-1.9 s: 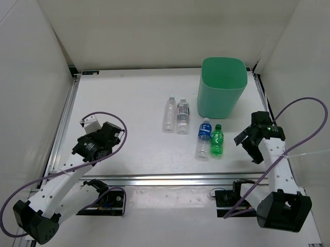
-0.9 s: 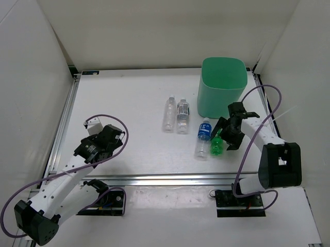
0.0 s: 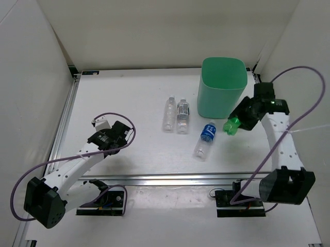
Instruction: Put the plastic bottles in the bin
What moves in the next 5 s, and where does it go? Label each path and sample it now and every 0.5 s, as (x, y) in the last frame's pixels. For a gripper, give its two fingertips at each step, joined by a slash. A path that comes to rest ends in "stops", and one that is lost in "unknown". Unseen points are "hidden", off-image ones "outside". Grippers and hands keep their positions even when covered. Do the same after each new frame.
green plastic bottle: (237, 121) (234, 83) hidden hidden hidden hidden hidden hidden hidden hidden hidden
clear bottle with blue label: (205, 140) (204, 140) (204, 139) (205, 139) (204, 139) (207, 136) (218, 114) (222, 80) (215, 81) hidden hidden
robot's left gripper: (101, 150)/(118, 141) (105, 144)/(122, 135) (106, 139)/(123, 130) (107, 140)/(124, 132) (106, 143)/(123, 135) (105, 145)/(122, 138) (105, 146)/(122, 139) (112, 138)/(129, 133) (136, 117)/(154, 114) (152, 113)/(168, 111) (161, 112)/(176, 110)
robot's right gripper: (229, 118)/(238, 126) (234, 58)/(242, 67) (230, 75)/(243, 88) (206, 130)/(221, 139) (202, 135)/(216, 143) (200, 139)/(210, 144) (206, 133)/(216, 139) (223, 55)/(233, 63) (228, 62)/(242, 75) (220, 73)/(233, 85) (219, 74)/(232, 85)

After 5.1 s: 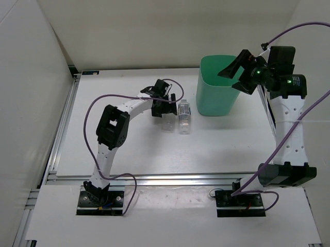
clear unlabelled bottle: (169, 114) (164, 100) (181, 24) (204, 46) (217, 57) (221, 70) (223, 83) stops
clear bottle with white label: (185, 116) (185, 116) (185, 116) (185, 116) (185, 116) (185, 116) (185, 116) (185, 114) (184, 114) (177, 112) (177, 76)
robot's left gripper: (161, 116)/(176, 113) (160, 108)/(168, 105) (183, 28)/(187, 23) (208, 56)/(212, 51) (213, 62)/(221, 54) (207, 71)/(217, 65) (178, 86)/(192, 83) (177, 113)/(193, 114) (178, 117)/(190, 118) (171, 116)/(181, 116) (171, 83)/(182, 81)
robot's right gripper: (219, 74)/(232, 85) (220, 75)/(233, 86) (223, 76)/(236, 87) (232, 83)/(246, 93) (234, 92)/(249, 103) (231, 92)/(246, 103) (230, 96)/(245, 105) (231, 96)/(247, 105) (232, 98)/(249, 107) (231, 98)/(247, 107) (230, 99)/(246, 109)

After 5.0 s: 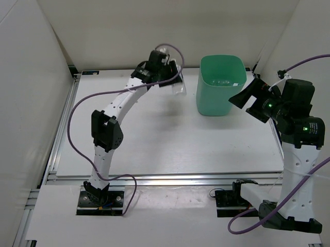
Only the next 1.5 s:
clear bottle with white label: (177, 77) (192, 33) (218, 55) (228, 77)
robot's left gripper: (171, 83)/(182, 80) (187, 42)/(195, 38) (212, 61)/(219, 56) (204, 71)/(215, 66)

